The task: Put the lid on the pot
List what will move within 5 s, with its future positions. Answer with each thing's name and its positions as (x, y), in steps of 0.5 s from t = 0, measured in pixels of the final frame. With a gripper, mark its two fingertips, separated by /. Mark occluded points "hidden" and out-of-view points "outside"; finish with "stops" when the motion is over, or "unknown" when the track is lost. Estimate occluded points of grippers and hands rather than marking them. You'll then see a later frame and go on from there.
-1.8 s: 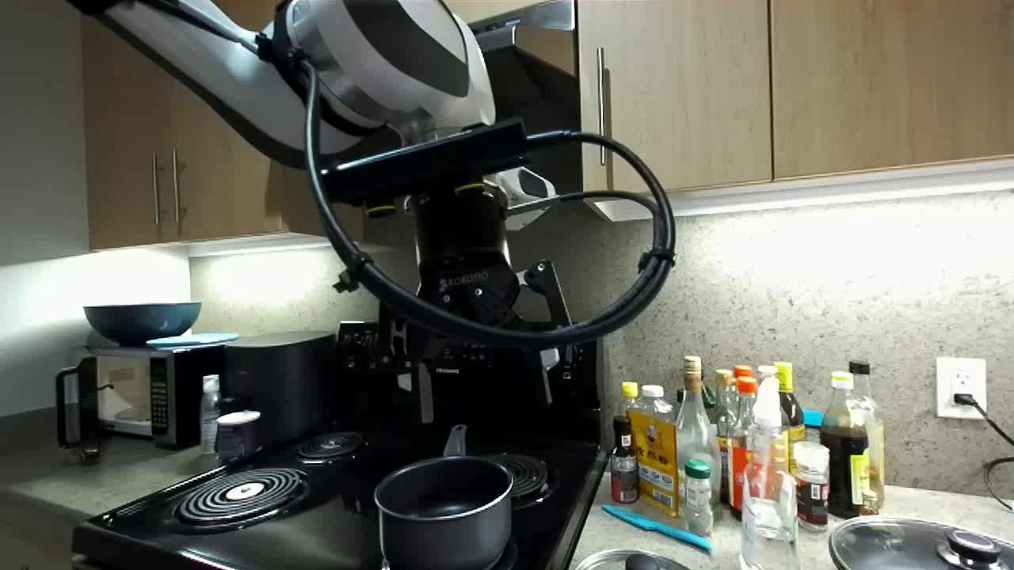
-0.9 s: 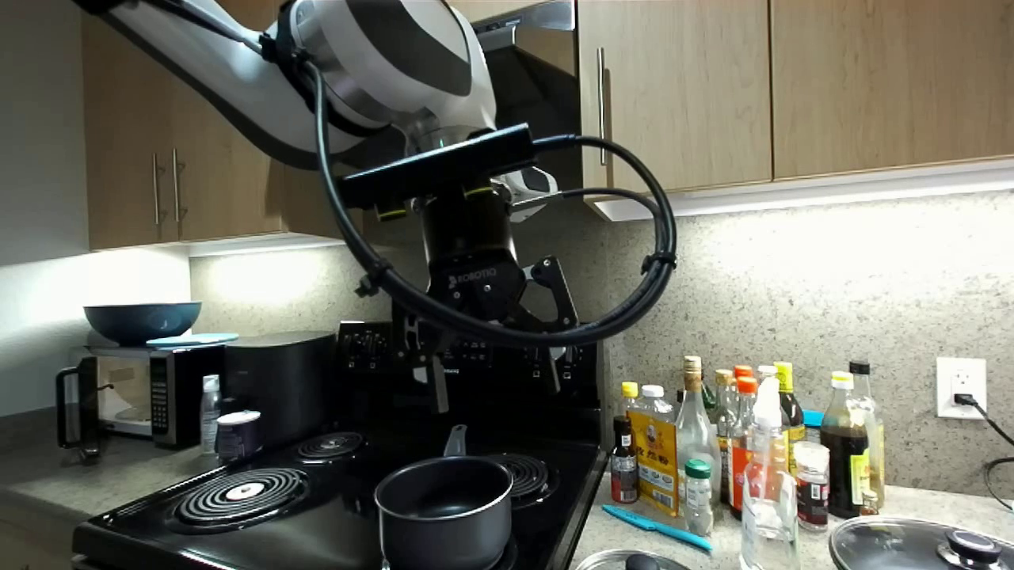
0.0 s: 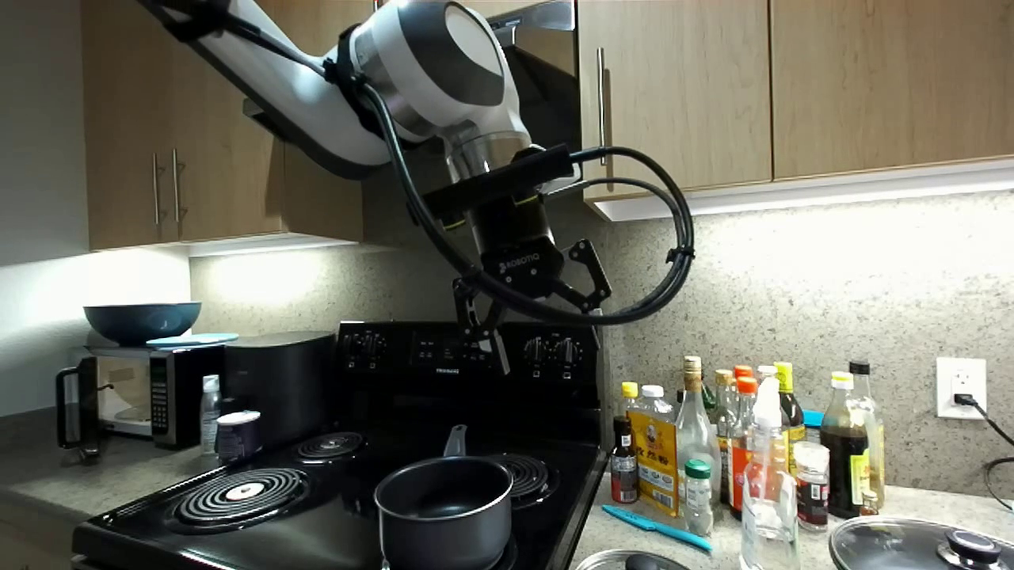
gripper: (594, 351)/(511, 373) (609, 385)/(528, 403) (633, 408)/(555, 424) (640, 412)/(563, 428) (658, 468)/(578, 479) (680, 482)/(600, 490) (689, 491)/(607, 496) (670, 519)/(592, 524) (659, 544)/(584, 548) (666, 537)/(596, 543) (669, 538)/(604, 536)

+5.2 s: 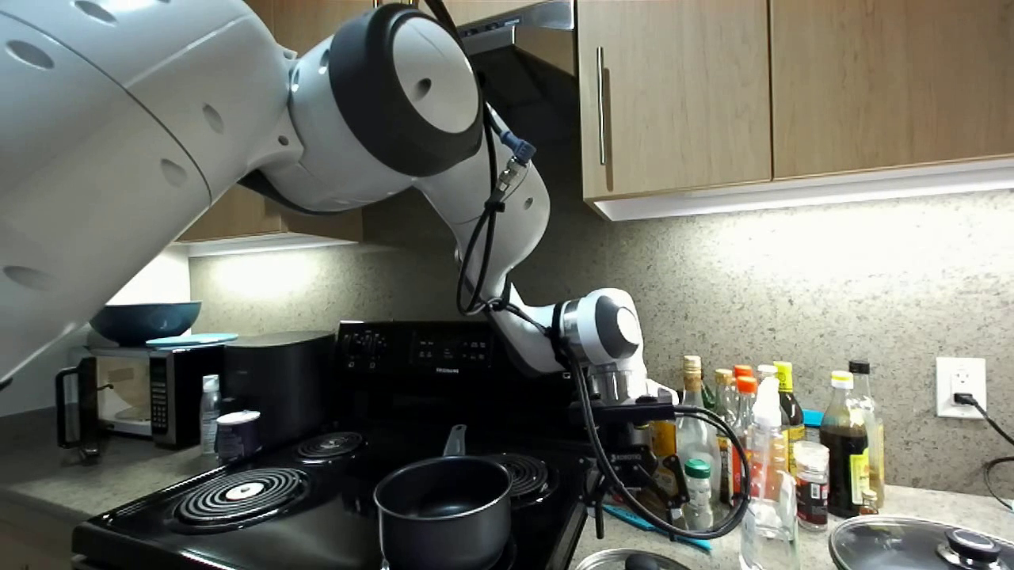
small glass lid with black knob: (637, 568) (637, 568) (637, 568) (637, 568) (637, 568) (637, 568) (636, 559) (635, 545) (635, 534) (635, 522) (635, 520)
gripper: (672, 540)/(606, 538) (670, 568)/(603, 565) outside outside outside outside (654, 554)/(620, 554) (651, 544)/(617, 545) (649, 539)/(615, 540) (646, 510)/(613, 512) (647, 502)/(614, 504)

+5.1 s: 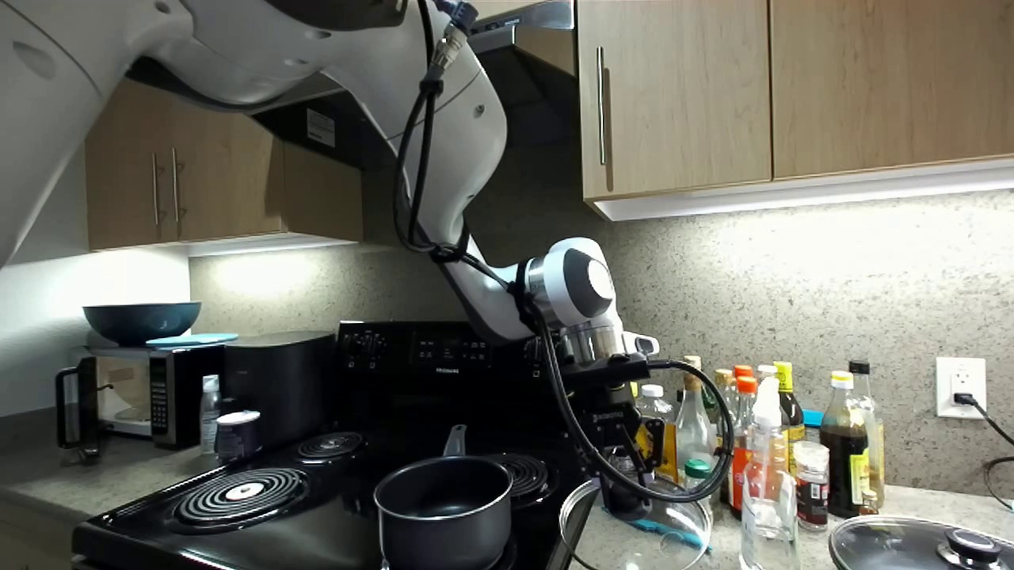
small glass lid with black knob: (635, 521) (630, 488) (619, 463) (593, 458) (567, 454) (547, 451) (536, 452) (523, 454) (508, 455) (494, 457) (490, 458)
gripper: (647, 503)/(614, 506) (642, 463)/(610, 468) (637, 441)/(604, 446) (623, 441)/(591, 447) (583, 428)/(554, 437) (552, 427)/(524, 438) (551, 431)/(523, 443) (517, 425)/(494, 443) (506, 426)/(483, 445) (501, 429)/(478, 448) (499, 431)/(476, 449)

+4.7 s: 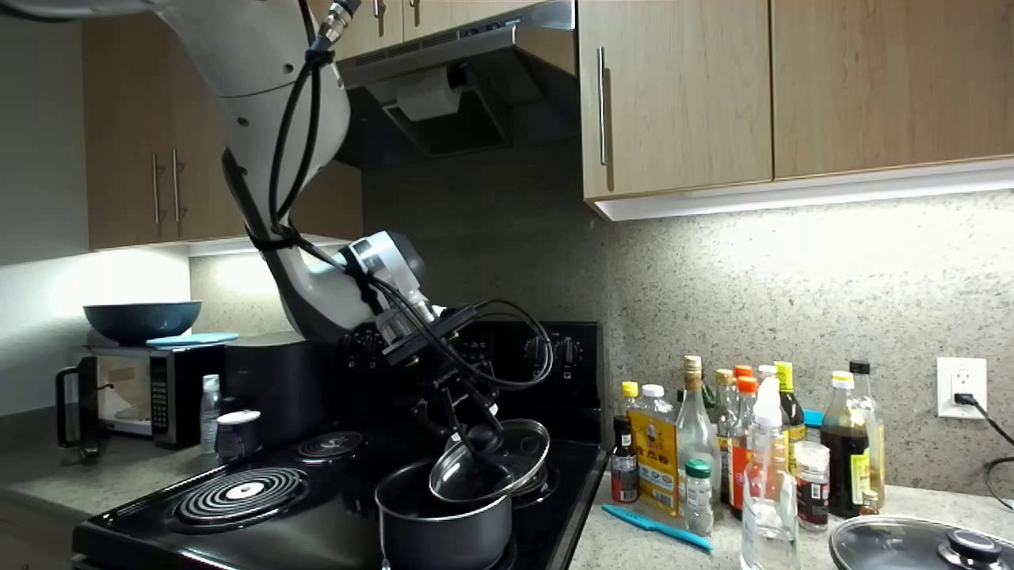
small glass lid with black knob: (490, 458) (490, 458) (470, 464) (459, 468) (458, 471) (457, 470) (460, 465) stops
gripper: (500, 431)/(476, 449) (499, 431)/(475, 449) (480, 436)/(457, 452) (477, 439)/(454, 455) (477, 443)/(454, 459) (476, 441)/(453, 455) (480, 436)/(458, 449) stops

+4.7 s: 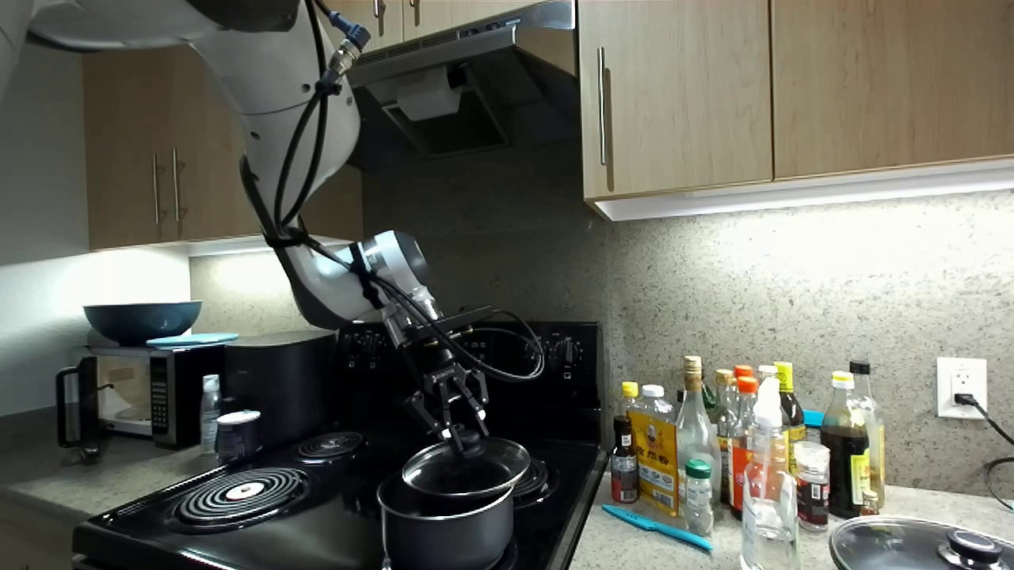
small glass lid with black knob: (466, 464) (463, 465) (460, 467) (457, 469) (454, 473) stops
gripper: (484, 436)/(462, 449) (483, 436)/(461, 450) (479, 438)/(458, 452) (476, 439)/(455, 454) (473, 442)/(451, 457) (470, 447)/(449, 462) (470, 447)/(449, 462) (471, 447)/(449, 461) (473, 443)/(444, 463) (477, 433)/(433, 462) (476, 433)/(433, 461)

